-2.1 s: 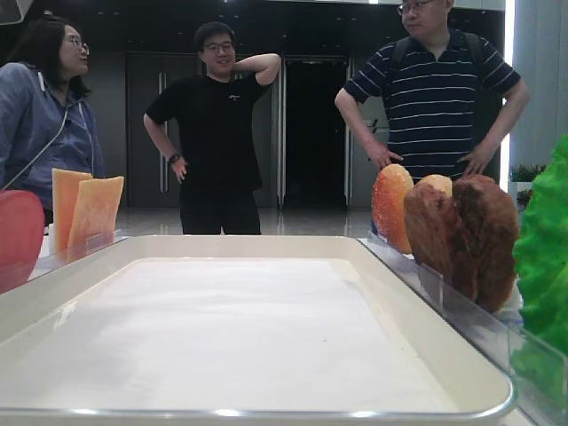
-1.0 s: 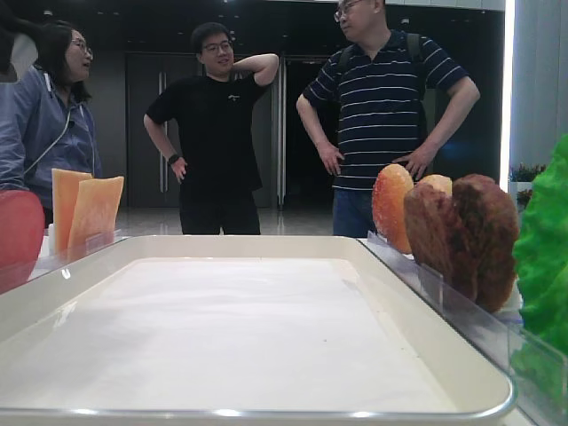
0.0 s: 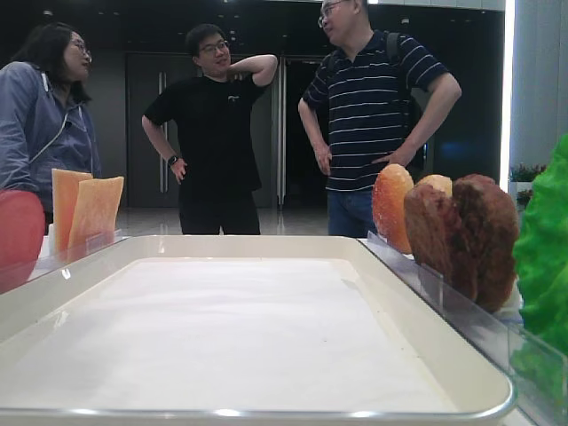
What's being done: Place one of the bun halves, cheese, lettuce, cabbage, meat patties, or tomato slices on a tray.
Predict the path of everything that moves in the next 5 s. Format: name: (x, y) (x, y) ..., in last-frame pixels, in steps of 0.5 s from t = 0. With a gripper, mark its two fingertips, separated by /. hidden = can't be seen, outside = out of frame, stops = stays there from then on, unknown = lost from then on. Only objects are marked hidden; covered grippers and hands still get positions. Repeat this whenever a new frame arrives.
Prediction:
toasted bun half: hidden hidden (17, 147) (102, 189) (185, 237) (226, 264) (236, 278) (229, 295) (215, 319) (200, 344) (197, 349)
robot's left gripper: outside outside outside (44, 157)/(72, 145) (150, 239)/(175, 224) (204, 240)/(226, 223) (210, 263)/(232, 246) (197, 274)/(245, 236) (158, 303)/(258, 228) (102, 305)/(215, 239) (26, 243)/(145, 200)

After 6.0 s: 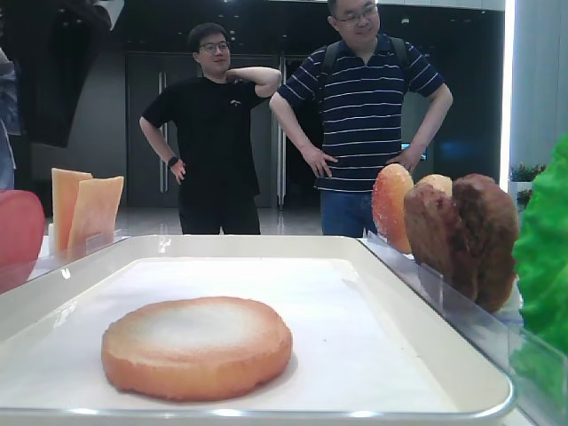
robot's left gripper: outside/(54, 155) outside outside outside stops

